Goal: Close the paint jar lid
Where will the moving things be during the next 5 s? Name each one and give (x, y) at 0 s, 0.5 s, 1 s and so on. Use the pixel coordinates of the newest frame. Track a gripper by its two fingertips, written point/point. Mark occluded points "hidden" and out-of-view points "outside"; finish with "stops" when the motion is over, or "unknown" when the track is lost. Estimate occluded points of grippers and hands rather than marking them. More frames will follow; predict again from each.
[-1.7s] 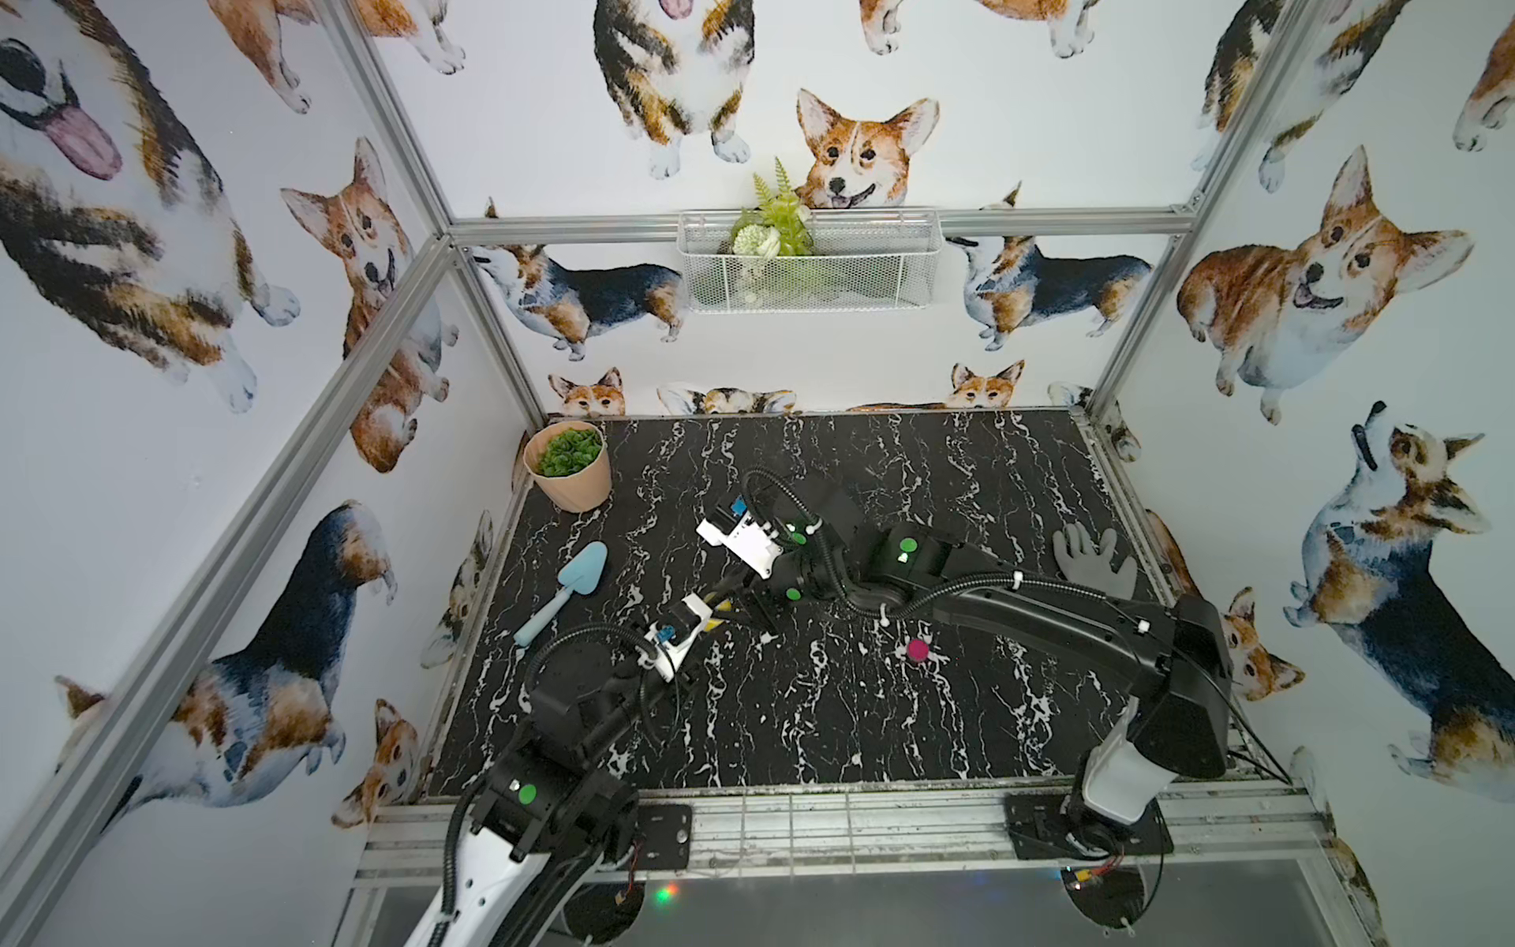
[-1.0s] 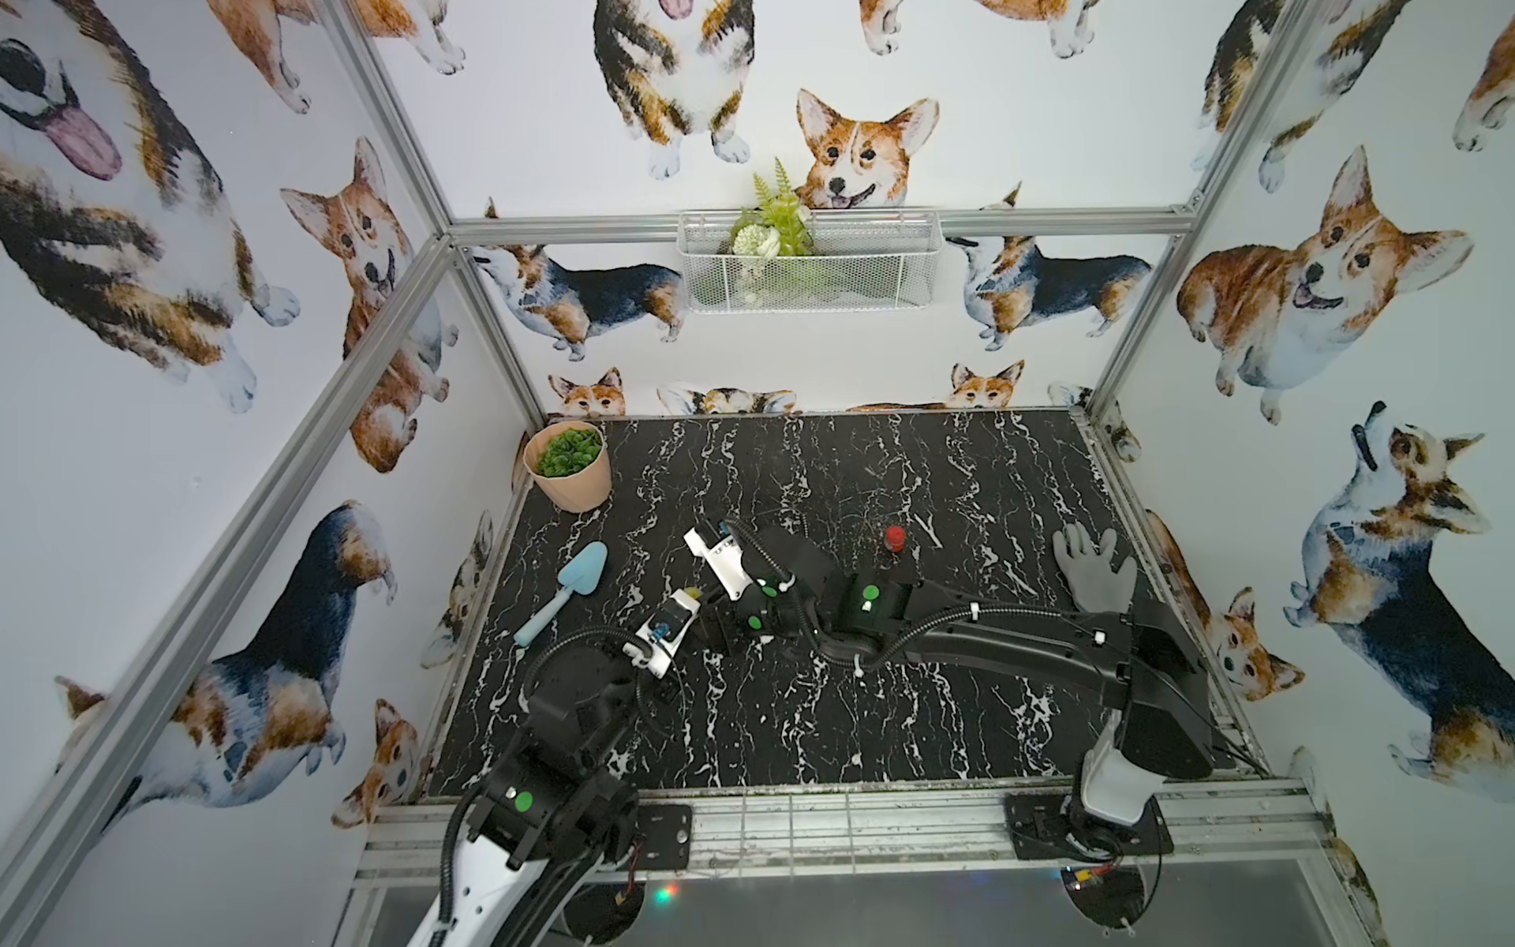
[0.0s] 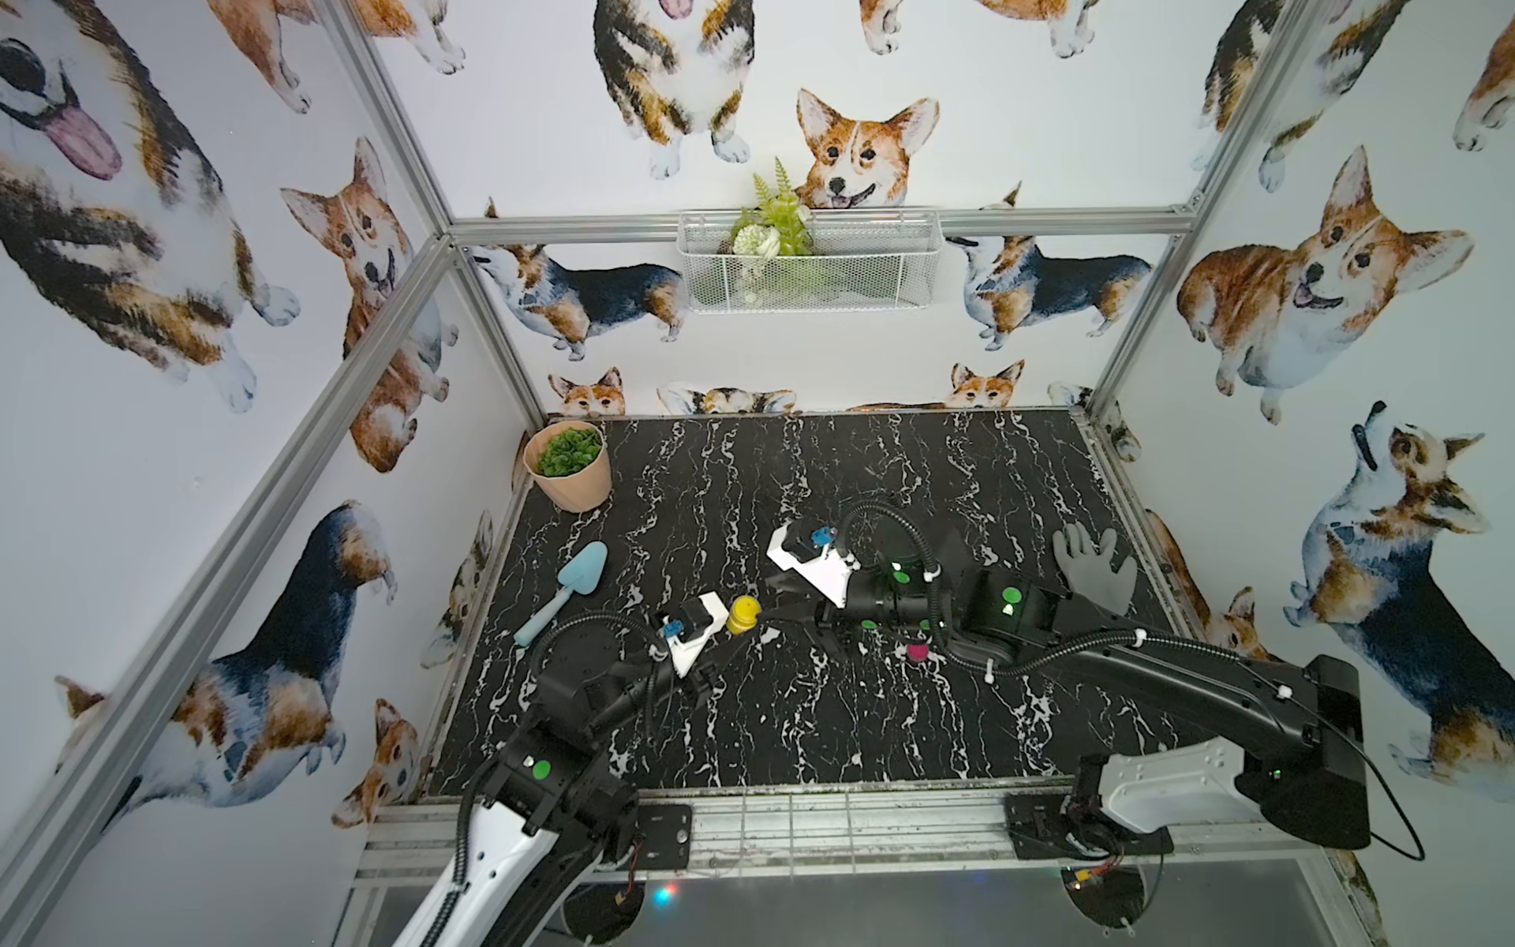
yellow jar lid: (746, 608) (737, 606) (729, 603) (714, 597) (699, 589) (712, 592) (736, 601) stops
small yellow paint jar: (739, 618) (730, 615) (722, 612) (708, 607) (694, 598) (707, 601) (729, 611) stops
left gripper: (729, 608)/(746, 630) (721, 606)/(738, 626) (712, 603)/(731, 622) (698, 598)/(718, 616) (684, 591)/(705, 606) (695, 593)/(716, 611) (720, 601)/(739, 620) stops
right gripper: (755, 627)/(760, 604) (742, 621)/(745, 599) (729, 614)/(730, 594) (711, 608)/(716, 588) (695, 607)/(711, 581) (719, 621)/(740, 591) (762, 623)/(769, 604) (757, 611)/(768, 612) (749, 599)/(764, 617) (735, 588)/(751, 612) (729, 590)/(742, 608)

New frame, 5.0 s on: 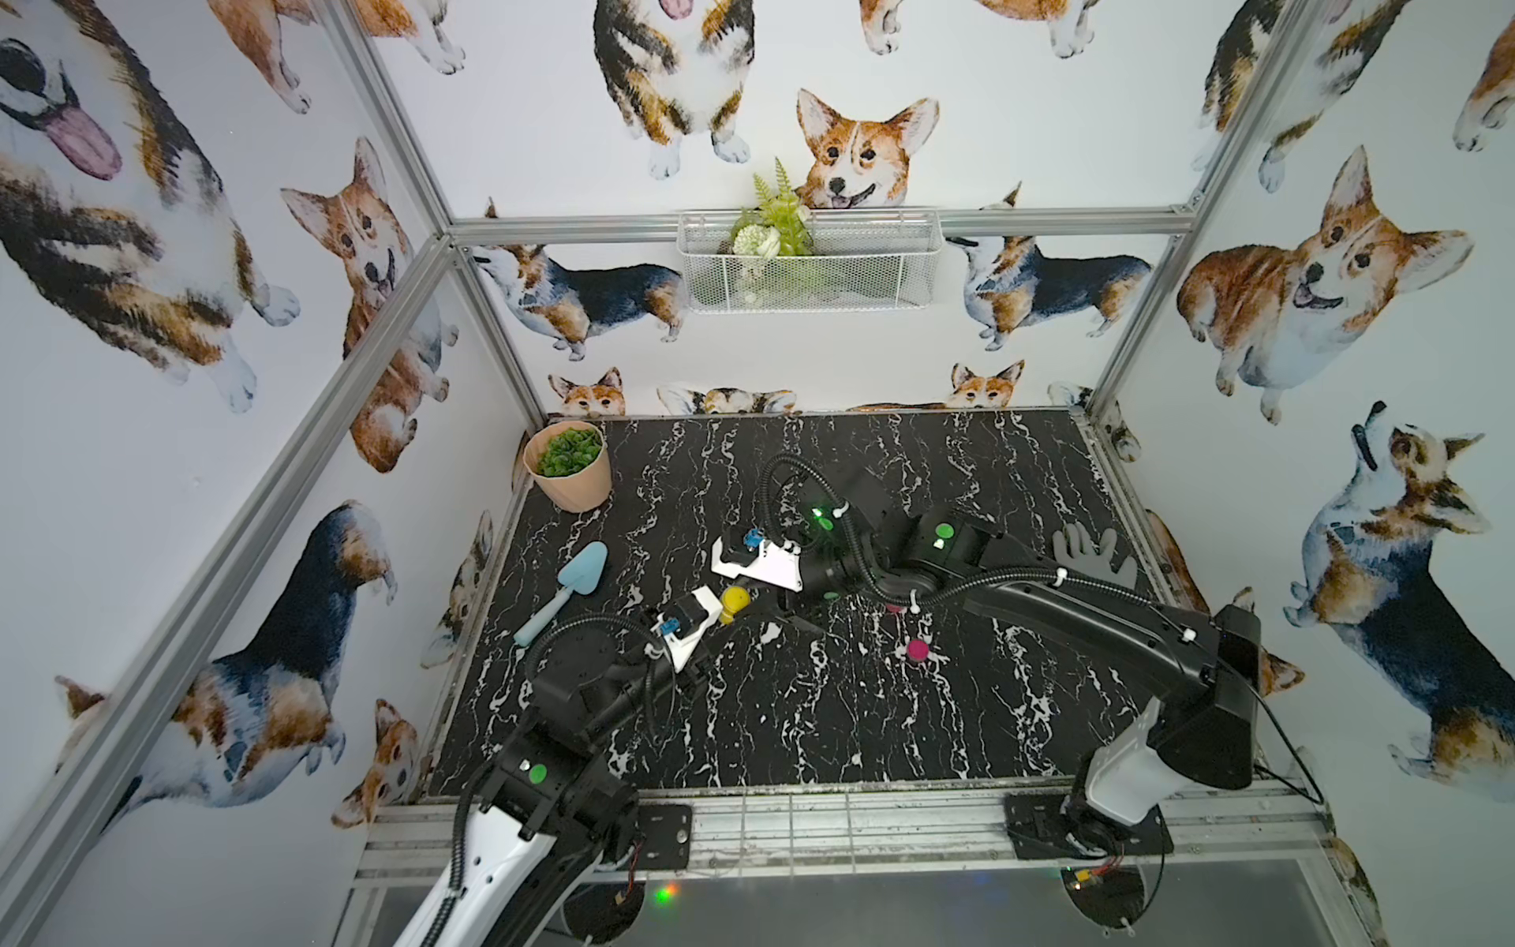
yellow jar lid: (736, 599) (728, 599) (721, 599) (705, 596) (689, 592) (701, 591) (709, 591) (746, 616) stops
small yellow paint jar: (729, 608) (722, 608) (714, 608) (699, 606) (684, 601) (694, 601) (702, 600) (741, 623) stops
left gripper: (720, 599)/(739, 620) (712, 599)/(732, 619) (704, 599)/(725, 618) (689, 597)/(711, 614) (674, 594)/(696, 608) (684, 594)/(706, 608) (692, 593)/(713, 610) (731, 613)/(748, 634) stops
right gripper: (729, 590)/(743, 608) (723, 596)/(732, 601) (718, 603)/(720, 593) (702, 605)/(706, 587) (684, 605)/(697, 582) (700, 613)/(718, 583) (731, 636)/(759, 605) (760, 617)/(770, 628) (745, 606)/(758, 629) stops

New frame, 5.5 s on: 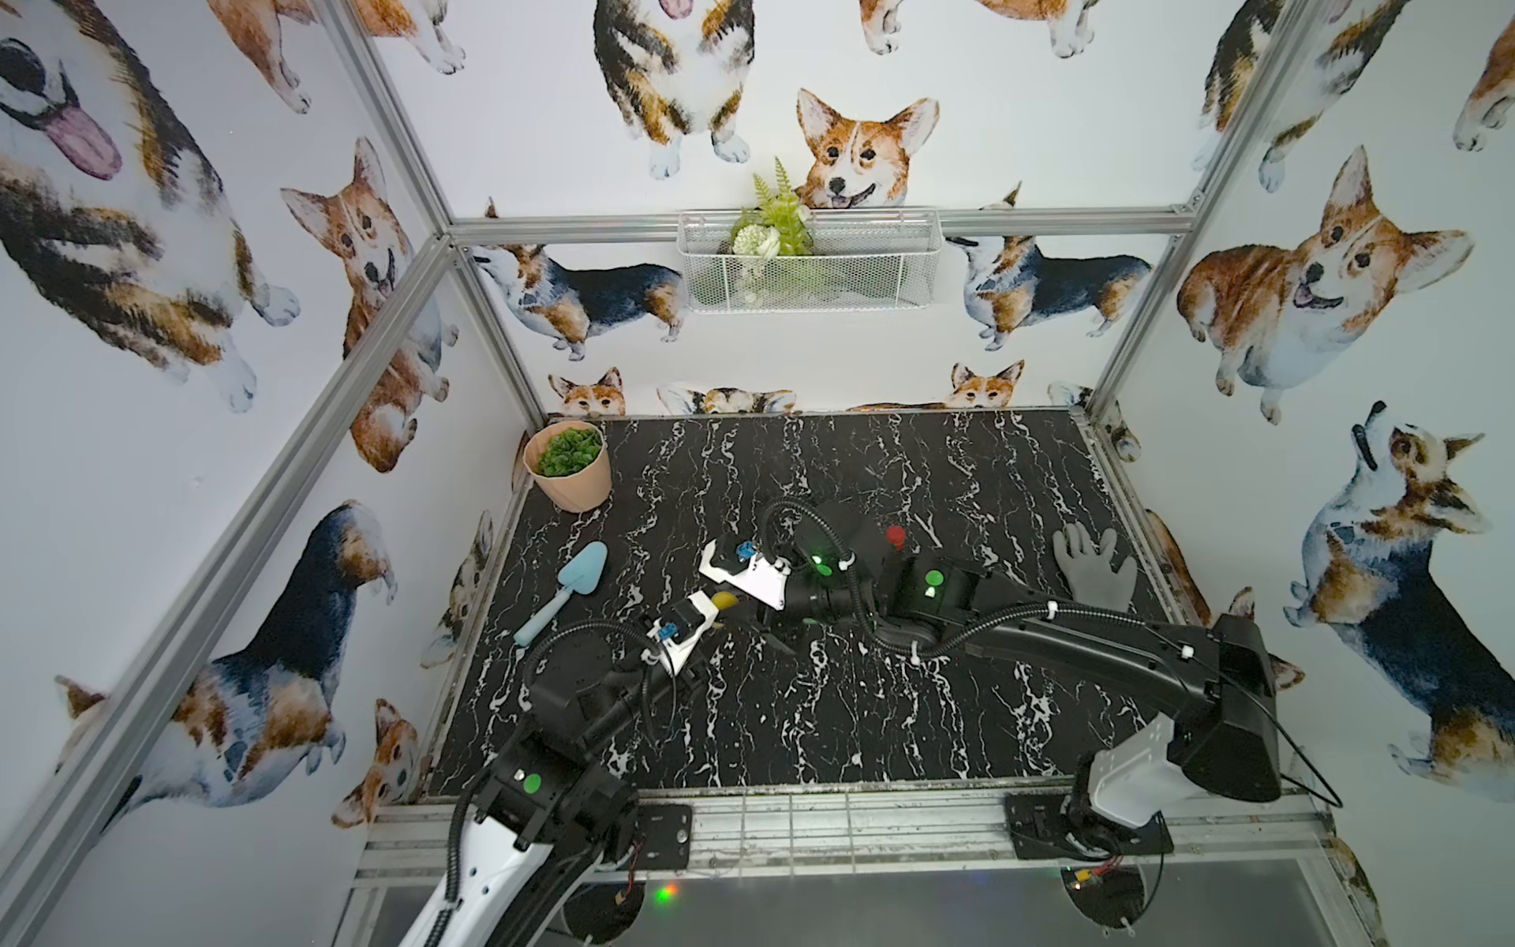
right gripper: (722, 608)/(724, 597) (701, 606)/(709, 585) (705, 621)/(727, 590) (742, 630)/(760, 601) (765, 625)/(772, 611) (747, 619)/(754, 616) (746, 618)/(750, 616) (725, 614)/(731, 602) (706, 611)/(716, 590) (718, 615)/(737, 587) (783, 620)/(798, 600)

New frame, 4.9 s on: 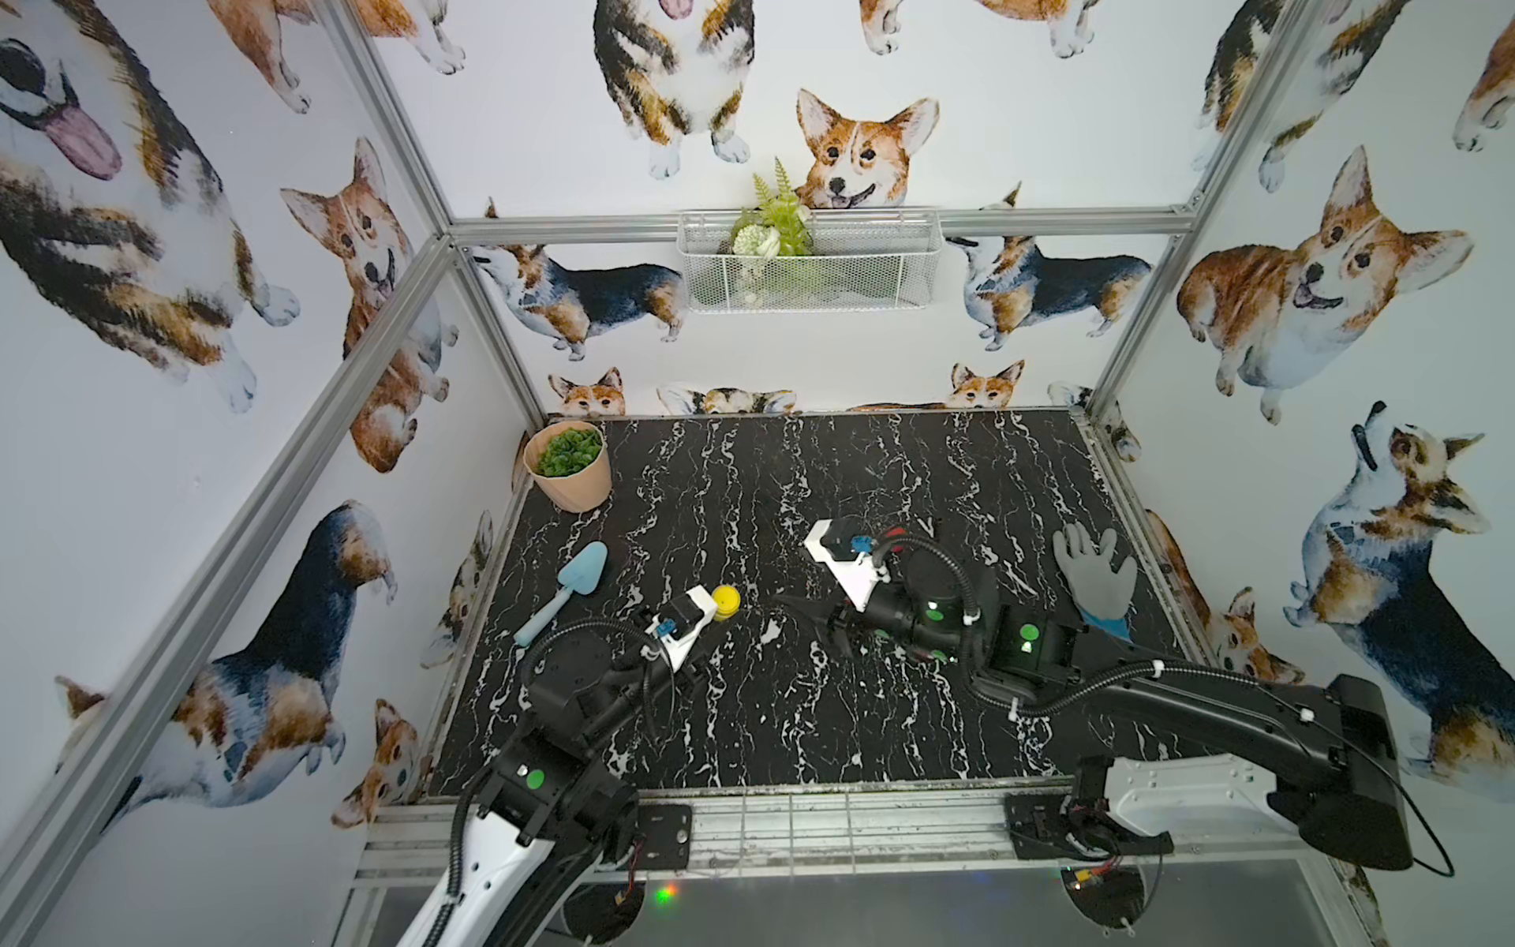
yellow jar lid: (727, 599) (748, 618) (747, 616) (746, 614) (738, 611) (712, 599) (684, 587) (698, 585) (734, 599) (740, 608) (747, 617)
small yellow paint jar: (720, 608) (743, 625) (741, 623) (739, 621) (731, 618) (704, 608) (679, 597) (694, 594) (729, 608) (735, 617) (740, 625)
left gripper: (710, 599)/(729, 618) (734, 616)/(750, 637) (732, 613)/(749, 635) (730, 611)/(748, 633) (722, 609)/(740, 630) (695, 601)/(716, 616) (670, 590)/(691, 604) (684, 587)/(705, 604) (720, 599)/(739, 618) (726, 607)/(744, 627) (732, 615)/(750, 636)
right gripper: (788, 620)/(805, 594) (762, 620)/(769, 625) (754, 618)/(760, 619) (745, 616)/(750, 612) (736, 616)/(739, 605) (707, 608)/(715, 590) (679, 599)/(694, 578) (701, 620)/(729, 585) (757, 620)/(765, 611) (752, 617)/(762, 619) (747, 613)/(759, 627)

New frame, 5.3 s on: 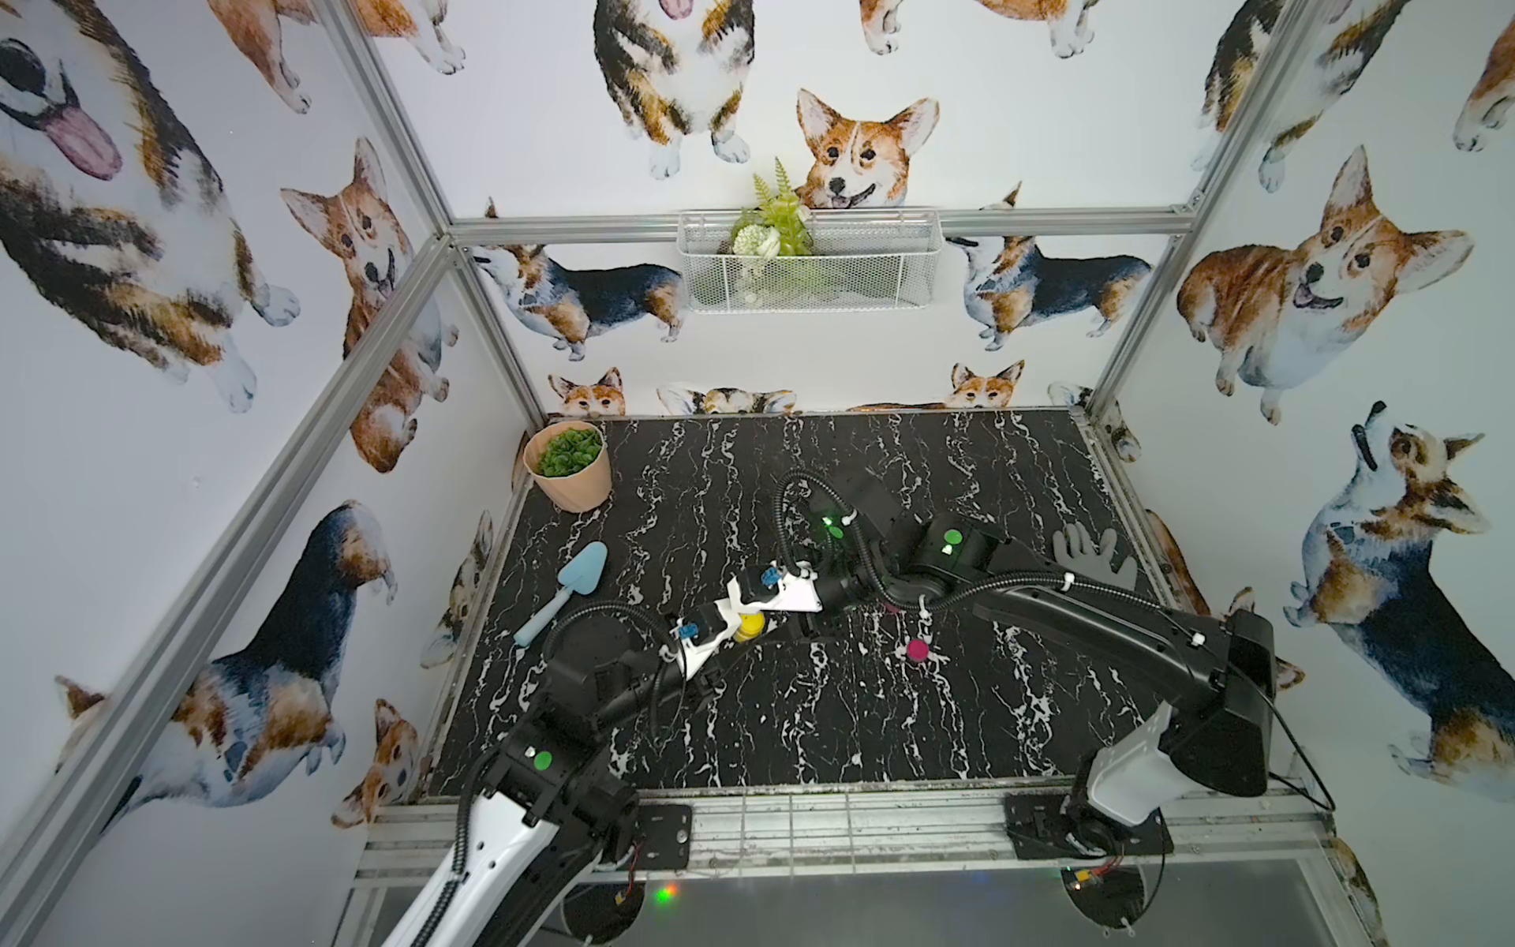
yellow jar lid: (750, 623) (748, 619) (739, 611) (732, 608) (733, 605) (734, 604) (726, 603) (711, 599) (688, 589) (695, 588) (730, 601)
small yellow paint jar: (743, 630) (740, 627) (731, 621) (725, 617) (726, 615) (727, 613) (718, 612) (705, 608) (684, 598) (690, 597) (726, 609)
left gripper: (736, 620)/(753, 642) (732, 617)/(750, 638) (722, 611)/(741, 630) (715, 608)/(734, 627) (716, 605)/(735, 624) (717, 604)/(736, 623) (709, 603)/(729, 621) (695, 599)/(717, 617) (674, 591)/(695, 606) (681, 590)/(701, 605) (716, 600)/(734, 619)
right gripper: (743, 611)/(757, 632) (740, 608)/(755, 628) (732, 604)/(745, 619) (727, 602)/(737, 613) (728, 598)/(739, 613) (729, 594)/(740, 612) (722, 601)/(728, 603) (709, 607)/(713, 591) (684, 604)/(699, 579) (705, 618)/(732, 584) (758, 628)/(773, 603)

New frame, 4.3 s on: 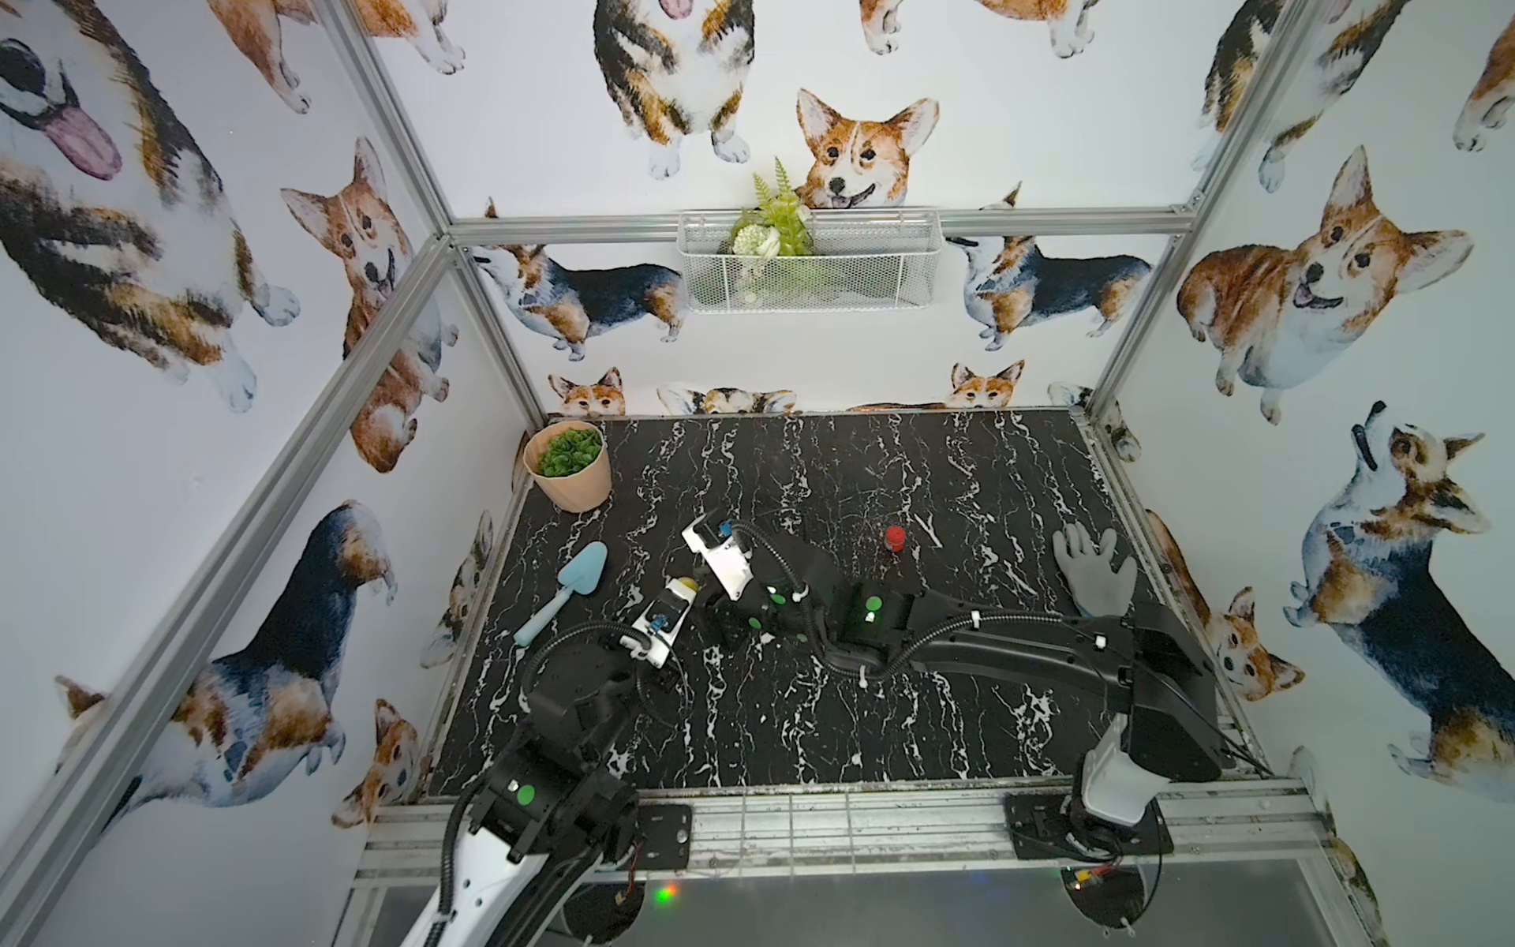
yellow jar lid: (686, 587) (713, 590) (745, 613) (752, 620) (747, 616) (729, 605) (709, 594) (705, 591) (707, 590) (735, 608) (740, 611)
small yellow paint jar: (682, 597) (708, 597) (740, 620) (745, 627) (739, 624) (722, 613) (702, 604) (699, 600) (703, 599) (728, 615) (733, 618)
left gripper: (672, 590)/(694, 604) (698, 590)/(717, 606) (731, 610)/(748, 632) (738, 618)/(754, 639) (731, 614)/(749, 635) (713, 604)/(733, 624) (692, 596)/(714, 612) (689, 593)/(710, 608) (693, 592)/(712, 608) (718, 606)/(737, 627) (723, 608)/(742, 630)
right gripper: (684, 611)/(710, 578) (746, 632)/(776, 597) (759, 622)/(766, 611) (747, 618)/(754, 620) (742, 618)/(745, 613) (724, 612)/(730, 597) (704, 605)/(714, 585) (721, 607)/(739, 583) (755, 612)/(783, 585) (741, 619)/(751, 599) (735, 617)/(740, 604)

